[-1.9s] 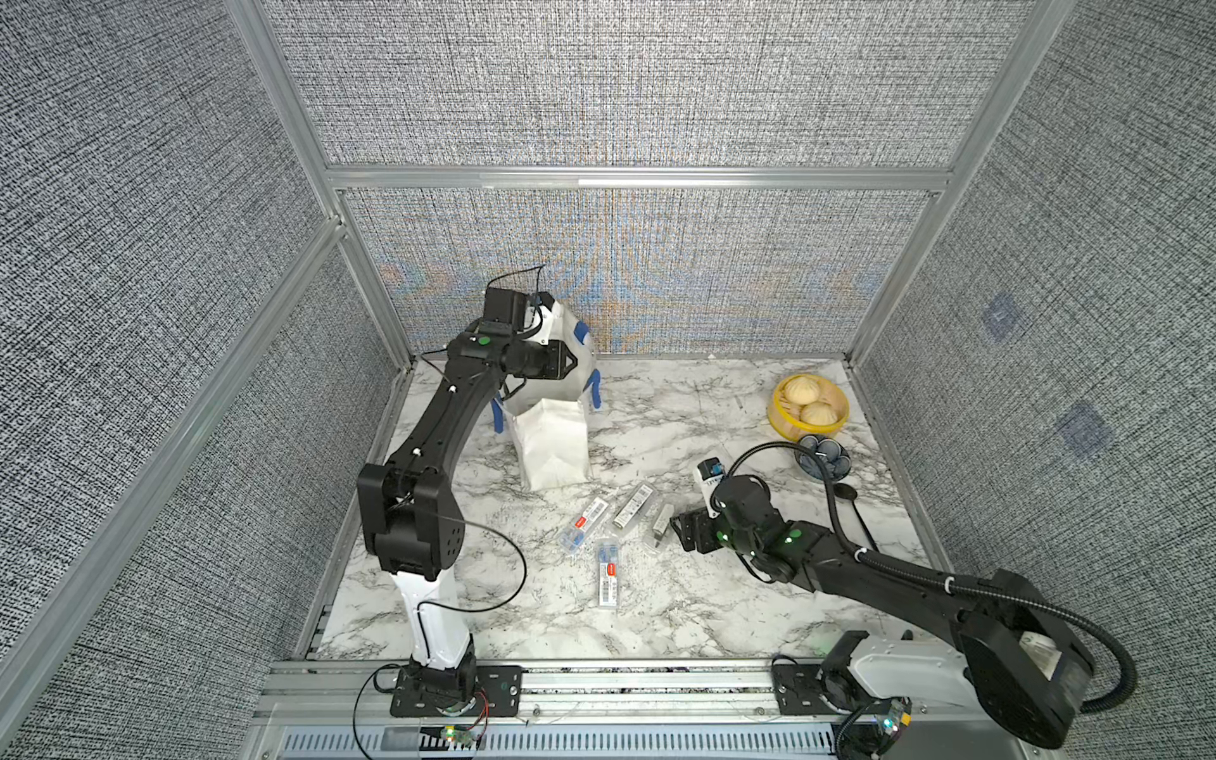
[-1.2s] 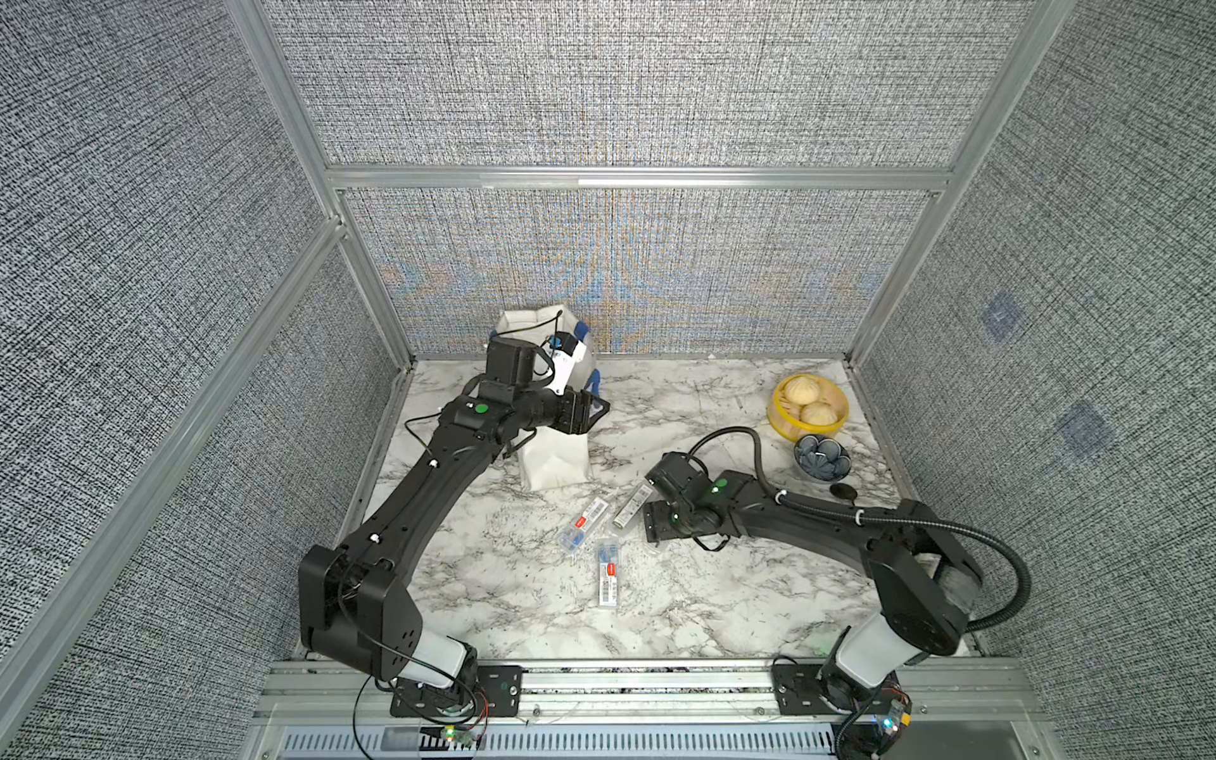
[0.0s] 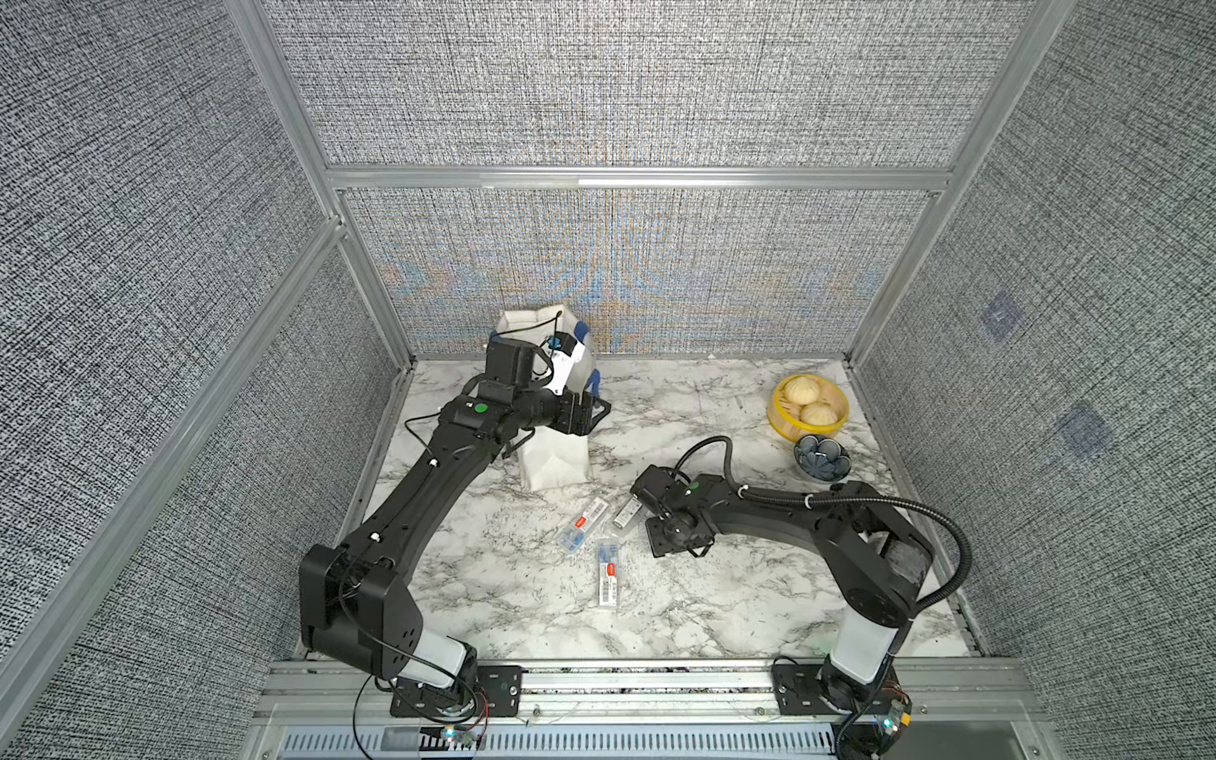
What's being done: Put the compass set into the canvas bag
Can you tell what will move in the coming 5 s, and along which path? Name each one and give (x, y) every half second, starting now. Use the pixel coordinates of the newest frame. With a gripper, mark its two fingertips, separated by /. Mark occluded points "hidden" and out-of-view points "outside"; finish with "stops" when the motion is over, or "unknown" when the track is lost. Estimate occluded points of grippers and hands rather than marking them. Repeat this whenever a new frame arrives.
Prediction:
slim clear compass case: hidden hidden hidden hidden (687, 491) (686, 488) (690, 486) (684, 439) (594, 358) (551, 353) (554, 385)
robot's left gripper: (577, 398)/(608, 408) (578, 399)/(609, 409) (584, 401)/(612, 408) (639, 421)/(666, 428) (670, 455)/(695, 460) (679, 462)/(690, 464) (684, 457)/(690, 458) (677, 414)/(683, 415) (585, 325)/(593, 326) (534, 328)/(541, 329) (549, 364)/(556, 364)
robot's right gripper: (658, 544)/(685, 538) (669, 539)/(691, 535) (676, 538)/(695, 533) (685, 520)/(703, 514) (681, 507)/(699, 500) (680, 505)/(698, 498) (672, 513)/(708, 499) (672, 528)/(712, 509) stops

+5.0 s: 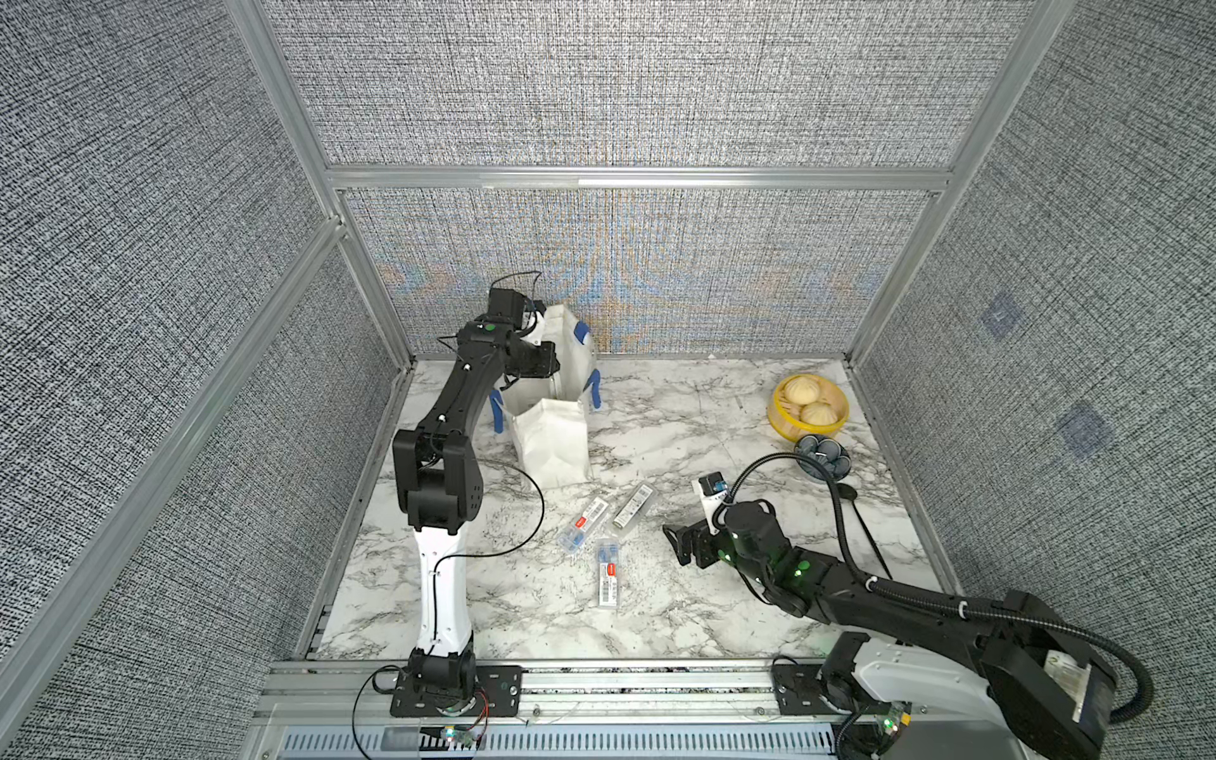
blue compass case with red label: (608, 576) (608, 576) (608, 576) (608, 576) (608, 576) hidden hidden hidden (648, 469) stops
robot's left gripper: (551, 367)/(557, 367) (559, 388)/(566, 387) (554, 378)/(568, 378) (564, 353)/(579, 355) (565, 408)/(582, 411) (562, 406)/(580, 409) (558, 404)/(578, 407) (563, 406)/(582, 408) (597, 420)/(619, 426) (632, 429)/(650, 434) (641, 428)/(649, 430)
robot's right gripper: (664, 528)/(702, 510) (662, 528)/(701, 510) (661, 528)/(700, 510) (659, 525)/(698, 507) (631, 545)/(669, 527) (590, 584)/(628, 561) (611, 593)/(631, 580) (626, 569)/(642, 558) (642, 499)/(659, 490) (642, 481)/(659, 473) (642, 481)/(659, 472)

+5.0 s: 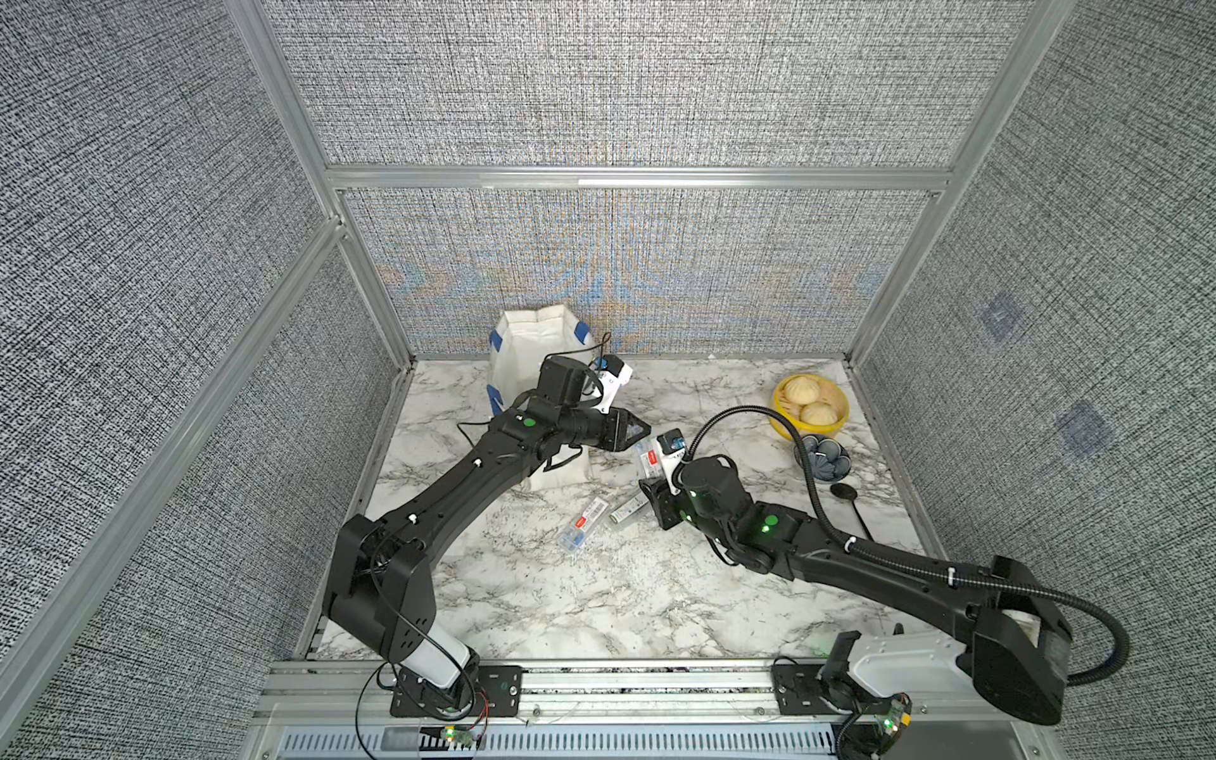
blue compass case with red label: (652, 462) (654, 462) (641, 432) (594, 371) (548, 358) hidden hidden hidden hidden hidden hidden
robot's left gripper: (641, 429)/(649, 430) (644, 427)/(650, 429) (642, 402)/(648, 403) (571, 323)/(578, 324) (535, 323)/(542, 323) (543, 372)/(549, 372) (549, 376)/(555, 376) (545, 365)/(558, 365) (550, 343)/(564, 344) (564, 404)/(578, 407) (562, 416)/(577, 419)
robot's right gripper: (642, 481)/(659, 473) (636, 485)/(666, 471) (650, 517)/(685, 497) (650, 515)/(684, 495) (649, 515)/(683, 495) (648, 516)/(682, 495) (647, 518)/(680, 497) (647, 518)/(680, 497) (645, 517)/(679, 497) (637, 514)/(672, 497) (618, 514)/(659, 517)

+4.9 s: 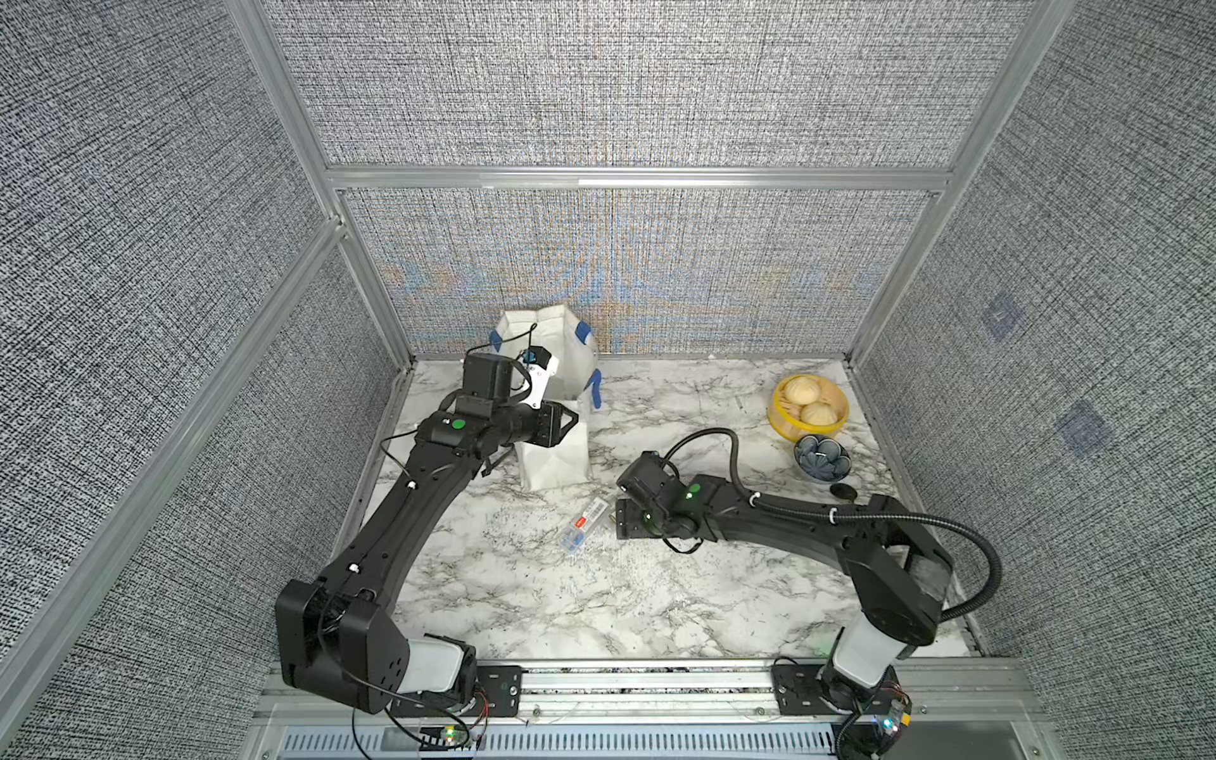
clear compass case with white label: hidden (635, 503) hidden hidden hidden hidden hidden (686, 464) stops
robot's left gripper: (562, 416)/(577, 419) (563, 416)/(578, 419) (563, 416)/(578, 419) (563, 416)/(578, 419) (563, 415)/(578, 419) (563, 415)/(578, 419) (583, 407)/(599, 412) (653, 430)/(670, 435) (674, 442)/(688, 445) stops
robot's right gripper: (619, 520)/(659, 519) (622, 496)/(661, 508) (621, 501)/(655, 513) (641, 519)/(670, 524) (638, 521)/(663, 520) (646, 522)/(664, 519) (659, 505)/(677, 502) (675, 487)/(694, 484) (672, 485)/(690, 482) (670, 483)/(690, 481) (667, 502)/(707, 493)

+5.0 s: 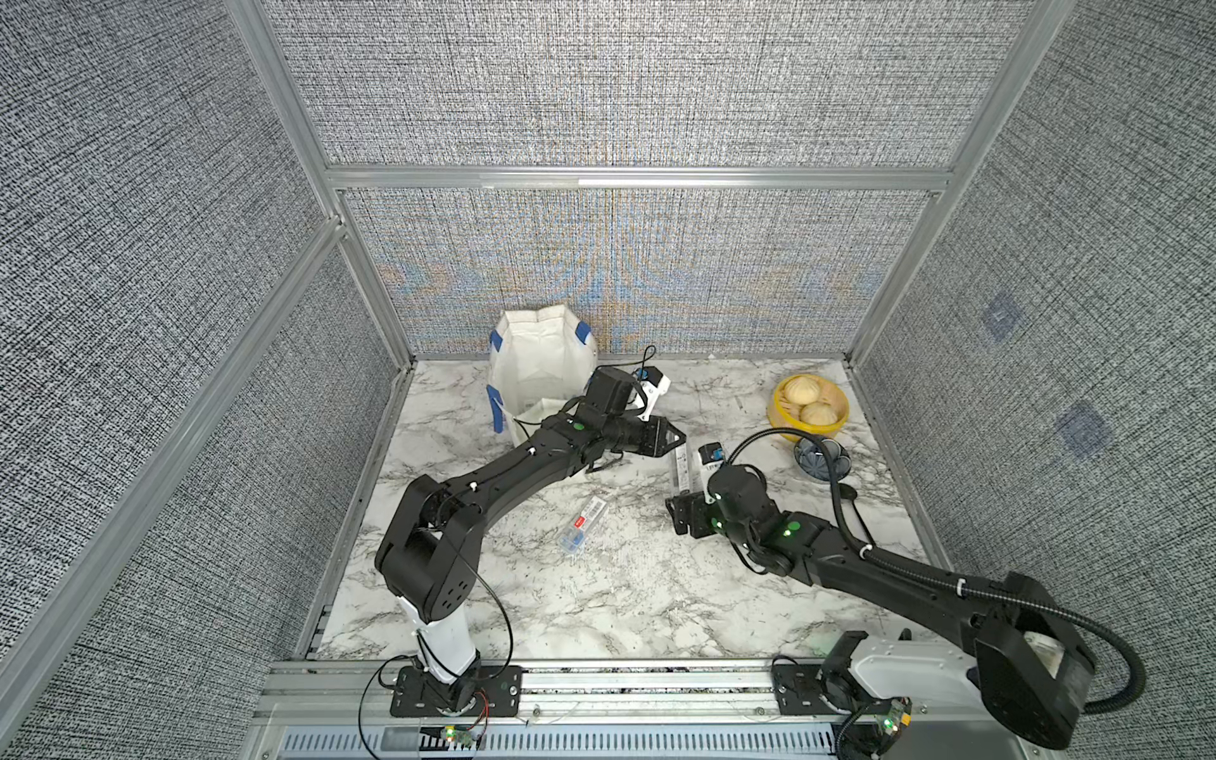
clear compass case with white label: (682, 467) (656, 408) (610, 394) (564, 379) hidden hidden hidden hidden hidden hidden hidden
robot's left gripper: (677, 437)/(683, 438) (648, 378)/(656, 380) (558, 311)/(566, 312) (546, 341)/(553, 341) (553, 379)/(560, 379) (548, 376)/(563, 375) (543, 348)/(562, 349) (532, 377)/(554, 380) (524, 389)/(546, 390) stops
robot's right gripper: (667, 502)/(707, 493) (662, 519)/(697, 503) (658, 522)/(690, 503) (659, 521)/(692, 501) (659, 522)/(691, 502) (659, 524)/(692, 504) (659, 523)/(692, 503) (608, 526)/(646, 505) (561, 530)/(604, 515) (559, 538)/(602, 523) (584, 545)/(622, 529)

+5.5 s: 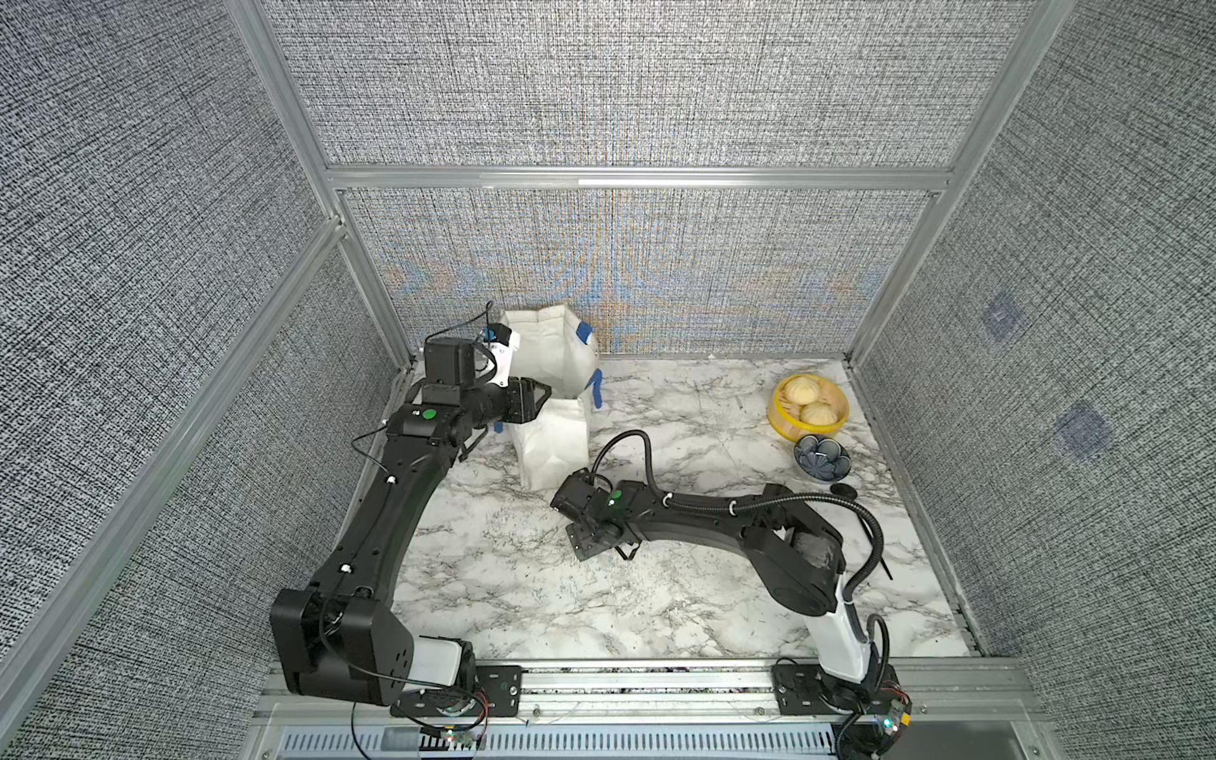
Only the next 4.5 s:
blue compass case with red label: hidden hidden hidden (642, 465) (664, 448) (663, 446) (659, 440) (613, 391) (564, 361) (552, 378)
robot's left gripper: (528, 389)/(549, 391) (528, 389)/(549, 391) (528, 387)/(549, 389) (579, 395)/(601, 401) (638, 420)/(659, 424) (661, 422)/(668, 423) (660, 415)/(666, 416) (619, 353)/(626, 354) (547, 324)/(555, 325) (547, 361)/(553, 362)
robot's right gripper: (582, 540)/(619, 523) (592, 534)/(616, 523) (606, 529)/(623, 521) (636, 486)/(654, 479) (655, 469)/(672, 463) (655, 469)/(673, 464) (648, 486)/(689, 469) (654, 515)/(692, 490) stops

